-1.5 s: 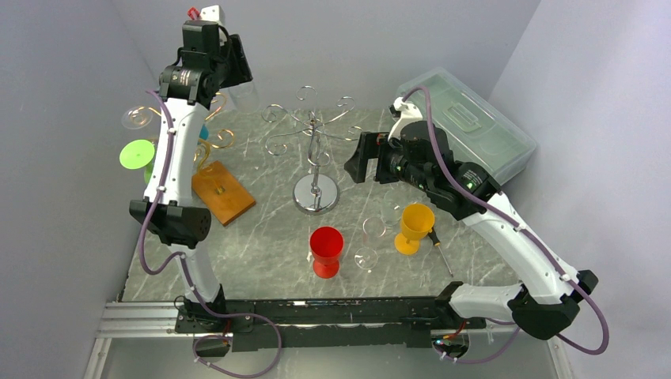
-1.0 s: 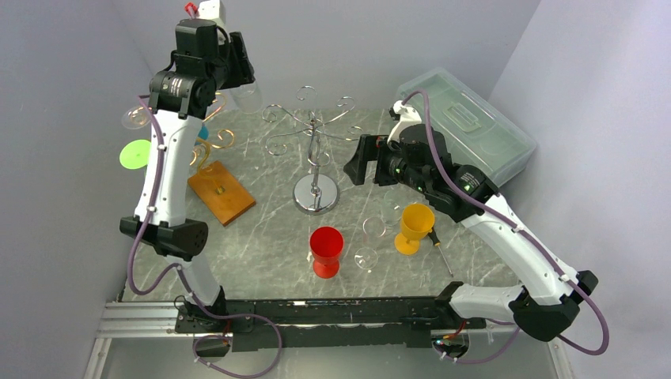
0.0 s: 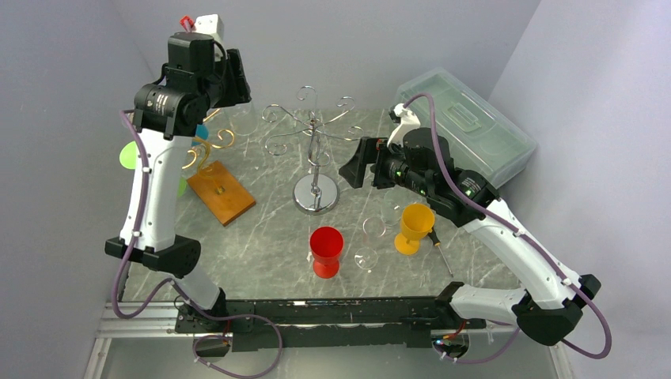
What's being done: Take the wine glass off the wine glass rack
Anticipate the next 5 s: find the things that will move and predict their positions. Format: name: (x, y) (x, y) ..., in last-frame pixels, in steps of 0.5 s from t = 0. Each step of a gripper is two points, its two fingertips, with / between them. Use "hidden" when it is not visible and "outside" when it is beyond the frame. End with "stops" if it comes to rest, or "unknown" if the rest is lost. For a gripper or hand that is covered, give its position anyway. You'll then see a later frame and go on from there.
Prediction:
clear wine glass: (238, 112) (240, 124) (241, 136) (244, 151) (245, 169) (243, 186) (243, 186) (243, 186) (246, 186) (253, 185) (274, 158)
robot's left gripper: (226, 92)/(248, 89) (227, 100)/(249, 97) (229, 112)/(251, 109) (231, 129)/(253, 125) (234, 153)/(255, 150) (233, 171)/(253, 168) (234, 175)/(254, 171) (237, 176)/(257, 172) (239, 176)/(259, 173) (233, 168)/(263, 162) (218, 143)/(247, 141)
robot's right gripper: (341, 170)/(371, 167) (340, 169)/(369, 166) (335, 173)/(365, 167) (312, 187)/(344, 173) (283, 204)/(314, 184) (258, 219)/(288, 195) (244, 219)/(273, 193) (236, 213)/(265, 186) (239, 205)/(260, 186) (241, 203)/(263, 185) (257, 194)/(280, 179)

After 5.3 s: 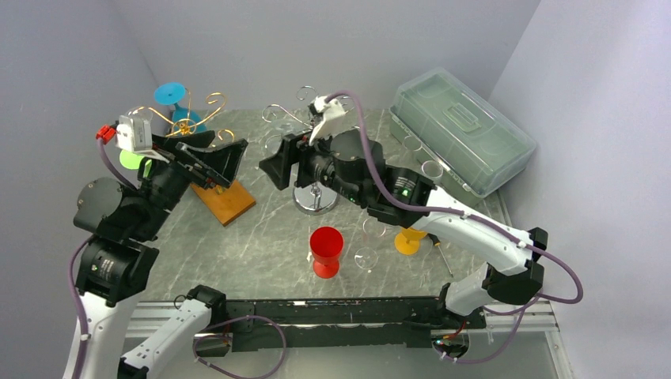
clear wine glass: (287, 139) (297, 104) (295, 94) (294, 91) (290, 95) (294, 100) (297, 102) (295, 101) (293, 109) (263, 145) (252, 187)
robot's left gripper: (215, 131)/(245, 138) (226, 125)/(256, 147) (243, 111)/(267, 133) (250, 108)/(271, 129) (270, 109)/(284, 123) (279, 110)/(284, 114) (284, 112)/(284, 112) (286, 115)/(286, 115) (276, 123)/(276, 123) (240, 141)/(240, 141) (237, 192)/(237, 192)
robot's right gripper: (263, 161)/(288, 152) (272, 113)/(299, 110) (269, 106)/(295, 105) (267, 99)/(291, 100) (263, 102)/(286, 105) (272, 102)/(292, 106) (276, 101)/(296, 107) (273, 102)/(300, 108) (300, 110)/(326, 114) (330, 123)/(357, 125) (343, 142)/(374, 143)

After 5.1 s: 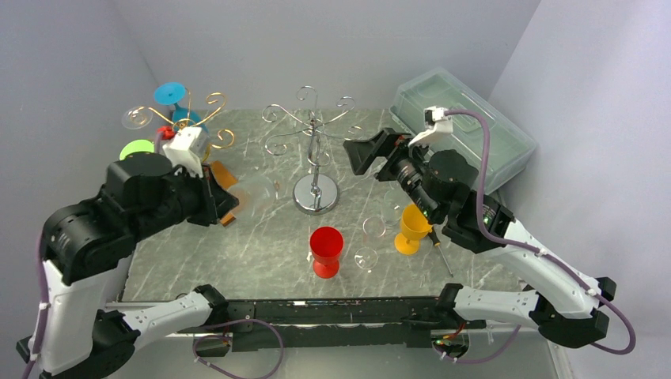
clear wine glass: (254, 195) (265, 231) (290, 247) (291, 252) stops
robot's left gripper: (237, 200)/(237, 200) (251, 233)/(251, 233) (278, 240)/(278, 240) (276, 249)/(276, 249) (272, 248)/(281, 249) (265, 242)/(282, 244) (254, 235)/(274, 236) (240, 229)/(263, 228) (227, 179)/(260, 178) (180, 116)/(218, 108) (146, 96)/(182, 84)
robot's right gripper: (347, 141)/(378, 142) (357, 139)/(388, 142) (361, 147)/(392, 150) (361, 151)/(391, 154) (360, 152)/(390, 155) (359, 153)/(389, 155) (359, 153)/(389, 156) (358, 153)/(389, 156) (355, 154)/(386, 157) (353, 154)/(384, 156) (342, 161)/(373, 161)

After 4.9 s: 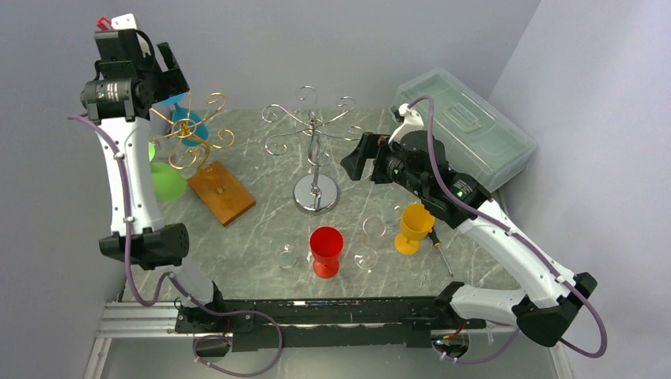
blue wine glass: (183, 116) (183, 116) (189, 117) (185, 117) (185, 117) (187, 116) (190, 111) (194, 106) (194, 106) (186, 114) (172, 113)
robot's left gripper: (144, 95)/(180, 84) (153, 95)/(187, 86) (154, 95)/(188, 86) (151, 95)/(186, 86) (154, 95)/(185, 87) (158, 93)/(186, 86) (161, 88)/(189, 81) (166, 83)/(193, 77) (166, 82)/(195, 76) (157, 92)/(187, 86) (146, 95)/(176, 88)

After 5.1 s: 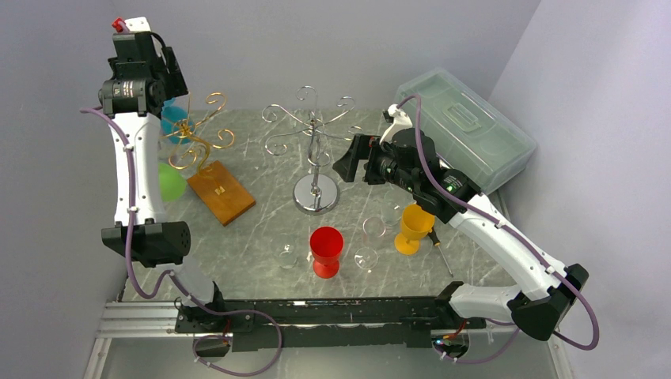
blue wine glass: (170, 113) (169, 100) (180, 68) (206, 58) (239, 47) (265, 63) (284, 89) (294, 104) (308, 117) (351, 125) (439, 165)
robot's left gripper: (144, 94)/(174, 86) (142, 81)/(171, 73) (149, 50)/(178, 42) (181, 32)/(206, 22) (190, 23)/(212, 11) (216, 51)/(230, 39) (236, 71)/(242, 58) (244, 83)/(246, 70) (259, 99)/(262, 86) (270, 109)/(278, 97) (266, 120)/(284, 113)
robot's right gripper: (335, 165)/(364, 165) (335, 165)/(365, 165) (338, 163)/(368, 163) (347, 147)/(378, 146) (335, 127)/(362, 120) (324, 126)/(343, 112) (315, 127)/(329, 116) (313, 120)/(324, 111) (317, 122)/(317, 122) (353, 128)/(354, 128) (437, 166)/(437, 167)

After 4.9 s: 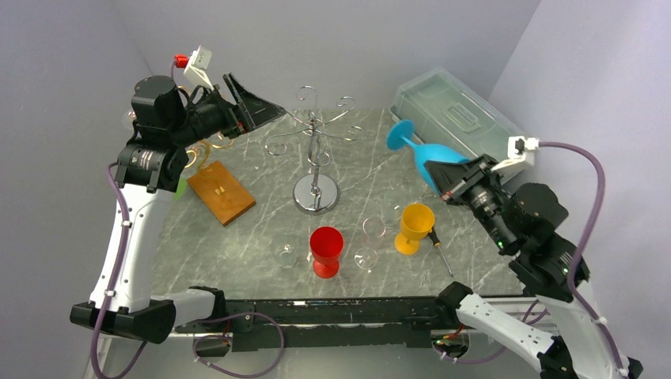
blue wine glass: (431, 159) (478, 191) (474, 211) (468, 213) (460, 214) stops
robot's left gripper: (266, 117)/(283, 110) (267, 129)/(289, 127) (267, 136)/(289, 136) (267, 138)/(290, 139) (266, 143)/(290, 144) (263, 144)/(287, 145) (258, 138)/(283, 140) (204, 126)/(240, 123) (141, 120)/(185, 109) (105, 122)/(145, 104) (114, 121)/(150, 103)
robot's right gripper: (426, 160)/(426, 161) (467, 192)/(468, 192) (462, 201)/(462, 202) (453, 202)/(454, 202) (449, 203)/(450, 203) (444, 205)/(452, 210) (447, 190)/(468, 204) (443, 156)/(473, 175) (406, 135)/(438, 147) (395, 144)/(426, 153) (391, 149)/(420, 157)

